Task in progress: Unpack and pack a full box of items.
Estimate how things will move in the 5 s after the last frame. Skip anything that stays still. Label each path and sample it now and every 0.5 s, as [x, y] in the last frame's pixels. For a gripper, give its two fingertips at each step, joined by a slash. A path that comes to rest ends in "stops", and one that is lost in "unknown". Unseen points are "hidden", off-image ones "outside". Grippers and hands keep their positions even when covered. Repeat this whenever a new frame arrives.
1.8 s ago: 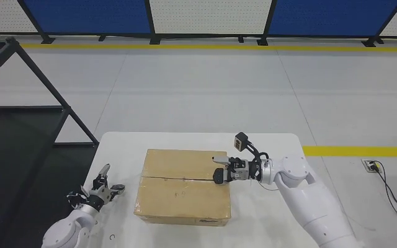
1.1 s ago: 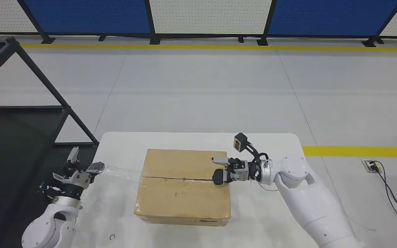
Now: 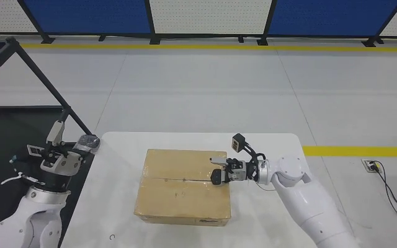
clear tape strip: [112, 159] [128, 156] [142, 156] [154, 162] [163, 167] [170, 173] [175, 177] [179, 180] [182, 182] stops
robot's left gripper: [95, 138]/[57, 122] [118, 134]/[88, 119] [147, 138]/[129, 122] [169, 148]/[159, 132] [183, 155]/[179, 139] [197, 163]/[202, 149] [205, 167]/[214, 154] [211, 169]/[223, 157] [214, 171]/[228, 158] [211, 160]/[217, 148] [150, 174]/[135, 169]
robot's right gripper: [211, 158]/[212, 178] [213, 158]/[214, 178] [214, 159]/[214, 178] [217, 158]/[217, 177] [219, 158]/[218, 177] [226, 159]/[223, 177] [230, 159]/[226, 178] [237, 158]/[231, 176] [244, 157]/[236, 174] [252, 161]/[240, 176] [252, 166]/[242, 181]

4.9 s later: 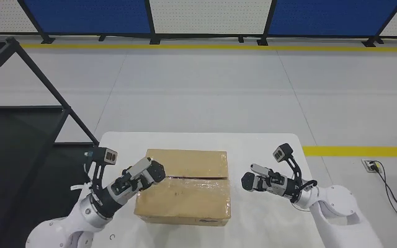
clear tape strip: [184, 182] [184, 182] [184, 182] [184, 182] [184, 182] [184, 182] [182, 180] [181, 173] [181, 169] [183, 167] [184, 168]
robot's left gripper: [162, 167]/[147, 159] [154, 173]/[139, 165] [150, 168]/[127, 154] [148, 170]/[124, 158] [141, 170]/[113, 158] [139, 168]/[110, 157] [130, 167]/[97, 157] [118, 173]/[81, 163] [115, 176]/[76, 167] [121, 174]/[84, 163] [128, 170]/[97, 155]
robot's right gripper: [252, 166]/[242, 180] [249, 174]/[244, 193] [236, 182]/[236, 199] [228, 186]/[229, 194] [227, 185]/[228, 191] [227, 186]/[227, 186] [218, 176]/[219, 176] [210, 160]/[210, 160] [208, 147]/[208, 147] [217, 148]/[217, 148] [225, 155]/[225, 156]

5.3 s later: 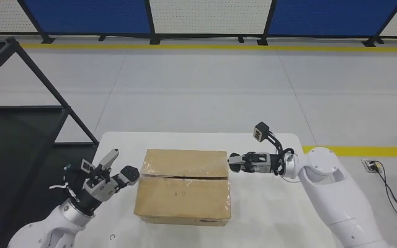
clear tape strip: [184, 169] [185, 170] [186, 171] [187, 172] [187, 173] [187, 174] stops
robot's left gripper: [137, 171]/[114, 149] [143, 174]/[126, 148] [148, 171]/[137, 142] [154, 174]/[149, 144] [156, 173]/[151, 143] [155, 174]/[150, 143] [156, 174]/[150, 144] [155, 174]/[147, 144] stops
robot's right gripper: [227, 161]/[227, 161] [230, 164]/[230, 164] [232, 167]/[232, 168] [232, 169]/[232, 169] [232, 169]/[232, 169] [236, 152]/[239, 169] [241, 144]/[237, 163] [215, 157]/[216, 164] [182, 177]/[183, 177] [172, 176]/[172, 176] [168, 159]/[168, 159]

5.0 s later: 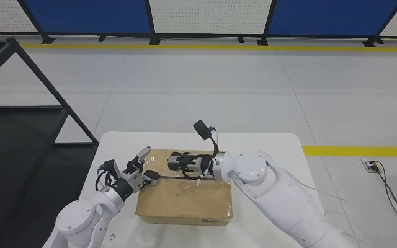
brown cardboard box: [185, 187] [185, 187] [185, 187] [185, 187] [185, 187] [185, 187] [185, 187] [185, 187] [184, 187] [180, 186] [176, 185]
clear tape strip: [185, 177] [185, 178] [185, 178] [185, 179] [185, 180] [185, 180] [185, 180] [185, 180] [185, 180] [181, 179] [177, 175]
robot's left gripper: [156, 175]/[148, 146] [154, 175]/[145, 146] [151, 176]/[142, 147] [155, 176]/[147, 147] [154, 176]/[145, 147] [154, 176]/[145, 147] [154, 176]/[145, 146] [154, 176]/[145, 146] [144, 173]/[130, 144] [128, 176]/[109, 149] [122, 180]/[102, 153]
robot's right gripper: [168, 159]/[168, 159] [171, 172]/[171, 172] [173, 175]/[173, 175] [181, 174]/[181, 175] [196, 176]/[196, 176] [210, 176]/[210, 176] [223, 175]/[223, 175] [226, 174]/[226, 174] [208, 180]/[208, 180] [190, 180]/[190, 180] [171, 174]/[171, 174]

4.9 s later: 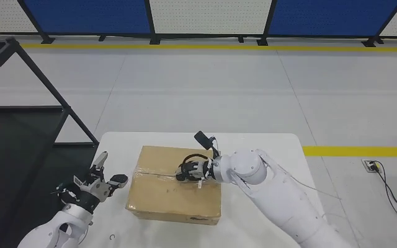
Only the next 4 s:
robot's left gripper: [124, 178]/[103, 151] [126, 187]/[111, 160] [130, 187]/[117, 160] [127, 185]/[111, 158] [128, 183]/[114, 156] [130, 182]/[116, 155] [132, 181]/[120, 154] [133, 182]/[120, 155] [131, 179]/[117, 153]
robot's right gripper: [176, 171]/[176, 172] [156, 177]/[156, 177] [156, 173]/[156, 173] [169, 169]/[169, 169] [179, 169]/[179, 170] [204, 173]/[204, 173] [225, 175]/[225, 175] [226, 178]/[226, 179] [231, 165]/[231, 166]

